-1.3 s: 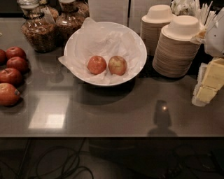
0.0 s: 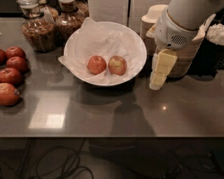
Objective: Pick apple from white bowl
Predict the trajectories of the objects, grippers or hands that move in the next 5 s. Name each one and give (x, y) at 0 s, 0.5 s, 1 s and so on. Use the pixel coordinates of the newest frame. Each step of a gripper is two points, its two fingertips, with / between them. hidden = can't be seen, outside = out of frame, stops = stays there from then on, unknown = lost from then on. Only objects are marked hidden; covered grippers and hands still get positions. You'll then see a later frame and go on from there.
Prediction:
robot gripper with yellow fingers: (154, 88)/(148, 35) (146, 84)/(141, 35) (137, 79)/(135, 35) (129, 76)/(128, 35) (120, 73)/(119, 35) (117, 75)/(117, 39) (116, 76)/(116, 42) (117, 77)/(116, 47) (117, 77)/(116, 51) (116, 76)/(115, 56) (116, 76)/(115, 58)

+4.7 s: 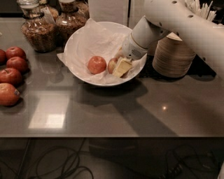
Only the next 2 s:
red-yellow apple: (117, 67) (117, 67) (118, 67) (117, 56) (114, 45)
robot gripper with yellow fingers: (116, 76)/(115, 58) (116, 76)/(115, 58) (117, 76)/(116, 58) (115, 67)/(115, 45) (114, 57)/(111, 34)

